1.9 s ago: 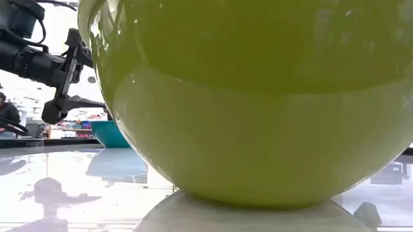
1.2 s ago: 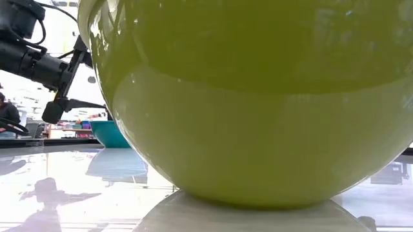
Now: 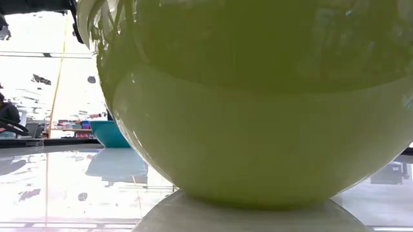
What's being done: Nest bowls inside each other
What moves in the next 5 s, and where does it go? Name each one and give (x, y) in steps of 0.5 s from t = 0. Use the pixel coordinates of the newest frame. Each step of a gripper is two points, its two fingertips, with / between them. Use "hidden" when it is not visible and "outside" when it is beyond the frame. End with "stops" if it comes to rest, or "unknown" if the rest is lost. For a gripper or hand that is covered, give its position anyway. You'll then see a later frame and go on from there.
large olive green bowl: (257, 87) (257, 87) (257, 87) (257, 87) (250, 93) (230, 109) (216, 115) stops
light blue bowl: hidden hidden hidden hidden hidden (228, 77) (217, 96) stops
robot's left gripper: (118, 6)/outside (119, 5)/outside (119, 5)/outside (122, 27)/outside (117, 55)/(122, 33) (112, 62)/(123, 52) (110, 83)/(123, 79) (105, 106)/(114, 112) (106, 137)/(115, 143) (121, 135)/(122, 135) (125, 126)/(125, 126)
robot's right gripper: (285, 68)/(269, 85) (270, 153)/(258, 153) (244, 116)/(244, 116) outside outside (252, 136)/(244, 144) (205, 12)/(205, 60) outside outside outside outside

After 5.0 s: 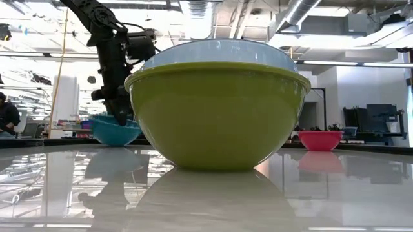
light blue bowl: (219, 95) (219, 95) (219, 95) (219, 95) (219, 95) (219, 95) (219, 97) (220, 105) (226, 103) stops
teal bowl: (116, 130) (112, 132) (119, 133) (120, 133) (131, 112) (146, 61) (190, 53) hidden hidden hidden hidden
robot's left gripper: (125, 126)/(125, 126) (122, 125)/(128, 125) (137, 123)/(147, 116) (131, 128)/(142, 126) (144, 131)/(144, 130) (171, 2)/(171, 2) (231, 12)/(231, 12) (231, 116)/(232, 116) (257, 89)/(279, 63) (254, 12)/outside (234, 47)/(241, 33)
robot's right gripper: outside outside outside outside outside outside outside outside outside outside (321, 32)/(333, 43)

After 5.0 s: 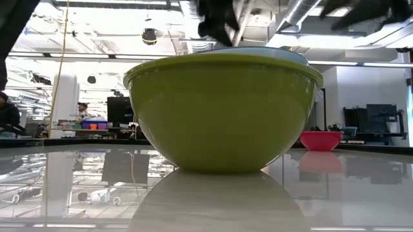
large olive green bowl: (223, 111) (223, 111) (223, 111) (223, 111) (223, 111) (223, 111) (227, 113) (233, 115) stops
robot's left gripper: (234, 47)/(241, 33) (211, 101)/(216, 92) (198, 100)/(203, 92) (186, 101)/(190, 91) (182, 101)/(187, 91) (176, 98)/(181, 89) (174, 97)/(179, 88) (174, 96)/(180, 86) (176, 96)/(182, 85) stops
robot's right gripper: (321, 32)/(333, 43) (299, 59)/(308, 68) (238, 87)/(244, 97) (216, 118)/(222, 124) (226, 159)/(230, 160) (224, 104)/(224, 104) (221, 54)/(221, 55) (194, 80)/(202, 110) (251, 90)/(265, 96) (297, 129)/(310, 128) (310, 144)/(325, 143)

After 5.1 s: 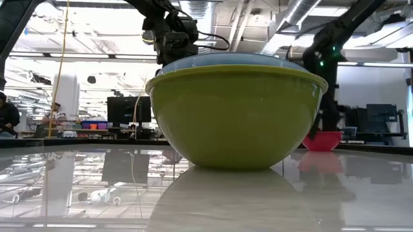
large olive green bowl: (236, 115) (236, 115) (236, 115) (236, 115) (239, 116) (245, 116) (242, 119) stops
light blue bowl: (234, 104) (234, 104) (234, 104) (234, 104) (237, 105) (241, 106) (240, 110) stops
small pink bowl: (320, 140) (310, 134) (290, 93) (268, 43) (254, 52) (242, 74) hidden hidden hidden hidden hidden
robot's left gripper: (178, 94)/(183, 82) (164, 76)/(166, 51) (132, 98)/(133, 67) (149, 79)/(149, 47) (136, 36)/(131, 3) (129, 39)/(125, 5) (127, 38)/(121, 4) (124, 33)/outside (122, 35)/(117, 0) stops
robot's right gripper: (315, 150)/(329, 150) (303, 151)/(304, 151) (294, 97)/(295, 98) (271, 29)/(271, 31) (250, 61)/(250, 63) (260, 124)/(260, 125) (225, 108)/(236, 120) outside/(237, 10) outside/(238, 26) (204, 54)/(204, 55) (205, 99)/(205, 100)

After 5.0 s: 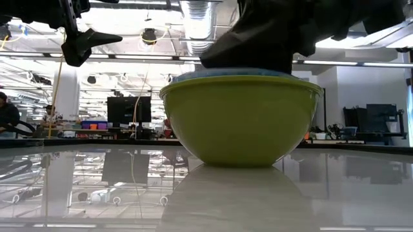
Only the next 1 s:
robot's right gripper: (205, 99)/(205, 100) (207, 37)/(211, 50) (305, 9)/(303, 20)

